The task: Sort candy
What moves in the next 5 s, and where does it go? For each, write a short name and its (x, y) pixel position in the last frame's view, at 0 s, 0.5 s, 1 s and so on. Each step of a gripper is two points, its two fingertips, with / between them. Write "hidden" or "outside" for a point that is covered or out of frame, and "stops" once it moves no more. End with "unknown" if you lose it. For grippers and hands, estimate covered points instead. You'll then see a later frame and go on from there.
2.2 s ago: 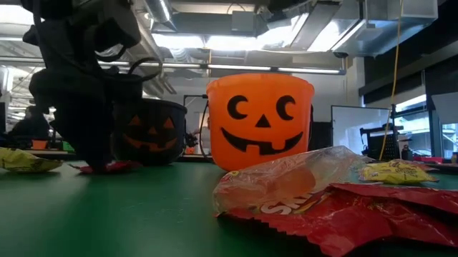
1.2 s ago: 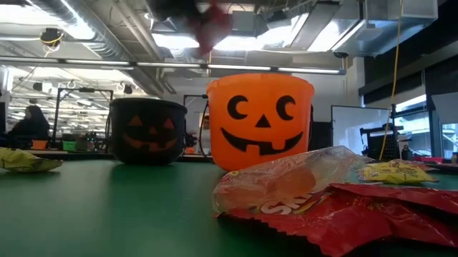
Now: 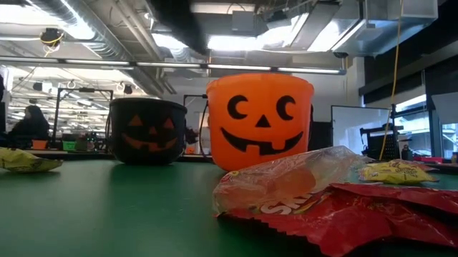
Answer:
yellow candy packet: (26, 161) (26, 161) (29, 161) (45, 161) (116, 117) (207, 46) (238, 21) (239, 25) (243, 33) hidden hidden
robot's left gripper: (214, 54)/(212, 47) (79, 77)/(65, 62) (2, 153)/outside (22, 179)/(1, 187) (79, 146)/(79, 146) (206, 39)/(206, 39) (235, 21)/(235, 21) (240, 13)/(240, 13) (232, 14)/(229, 8) outside (224, 6)/outside
robot's right gripper: outside outside outside outside outside outside outside/(244, 2) (240, 11)/(238, 19) (240, 16)/(240, 17) outside outside

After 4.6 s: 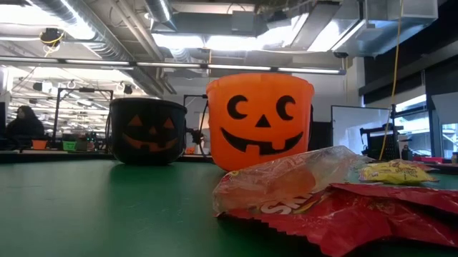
orange treat in clear wrapper: (286, 180) (286, 180) (286, 180) (286, 180) (286, 180) (286, 180) (286, 180) (282, 180) (277, 179) (267, 182) (230, 112)
robot's left gripper: outside (228, 3)/outside outside outside outside (231, 1)/outside (195, 28)/(190, 21) (163, 6)/(158, 0) (141, 20)/(129, 3) outside outside
robot's right gripper: outside outside outside outside outside outside (349, 36)/(310, 66) (352, 114)/(294, 126) (321, 151)/(283, 150) (303, 157)/(285, 154) (268, 141)/(268, 141)

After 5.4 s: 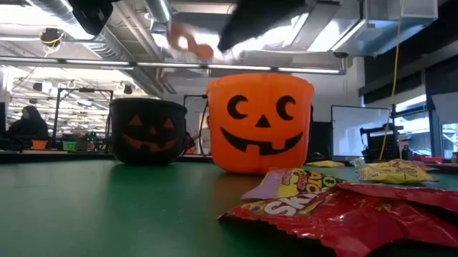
orange treat in clear wrapper: (196, 41) (193, 2) (179, 4) (177, 4) hidden (184, 10) (165, 27) (152, 72) hidden hidden hidden
robot's left gripper: outside outside (156, 5)/outside (157, 2)/outside outside outside (153, 21)/(153, 21) (147, 81)/(147, 81) (146, 92)/(149, 89) (162, 14)/(163, 4) outside
robot's right gripper: (224, 45)/(224, 45) outside outside outside outside outside outside outside outside outside outside

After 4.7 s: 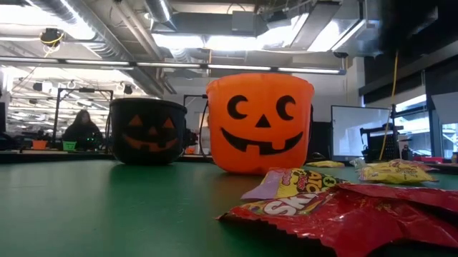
red Skittles packet: (405, 196) (405, 196) (406, 199) (403, 178) (368, 125) (301, 85) (248, 52) hidden hidden hidden hidden
yellow Sour Patch packet: (301, 187) (301, 187) (301, 187) (306, 184) (311, 179) (301, 181) (293, 183) stops
red Skittles packet: (344, 219) (344, 219) (342, 219) (337, 219) stops
robot's right gripper: outside/(390, 32) outside outside/(423, 195) outside/(451, 199) (411, 9)/(410, 10) outside (251, 38)/(252, 39) (268, 55)/(269, 55) outside outside/(363, 12) (327, 130)/(309, 136)

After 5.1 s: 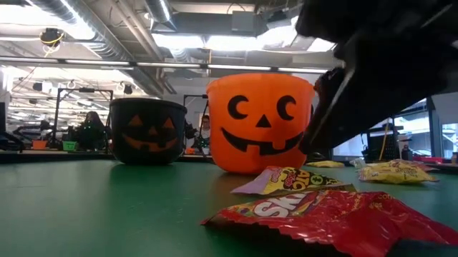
yellow Sour Patch packet: (293, 183) (298, 181) (313, 104) (326, 27) hidden hidden hidden hidden hidden hidden hidden
red Skittles packet: (335, 220) (335, 220) (335, 220) (335, 220) (335, 220) (335, 220) (335, 220) (333, 218) (321, 206) (309, 195) (297, 122)
robot's right gripper: (319, 139)/(305, 143) (319, 186)/(310, 184) (310, 155)/(308, 155) outside outside outside outside outside/(311, 36) (355, 206)/(308, 193) (331, 203)/(319, 198) (299, 114)/(299, 114)

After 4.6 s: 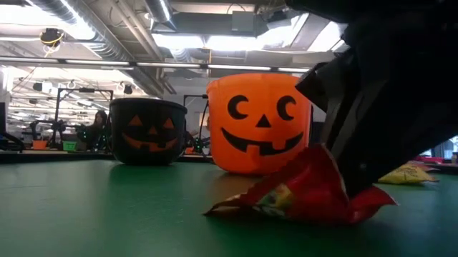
red Skittles packet: (306, 193) (295, 105) (286, 34) hidden hidden hidden hidden hidden hidden hidden hidden
orange pumpkin bucket: (260, 123) (260, 123) (260, 123) (260, 123) (260, 123) (259, 123) (255, 120) (245, 113) (239, 110) stops
robot's right gripper: (325, 195)/(320, 193) (298, 90)/(297, 90) (294, 4)/(294, 4) (267, 59)/(267, 59) (269, 62)/(268, 66) (261, 72)/(261, 77) (255, 83)/(255, 85) (237, 57)/(237, 59) (238, 31)/(236, 38) outside outside

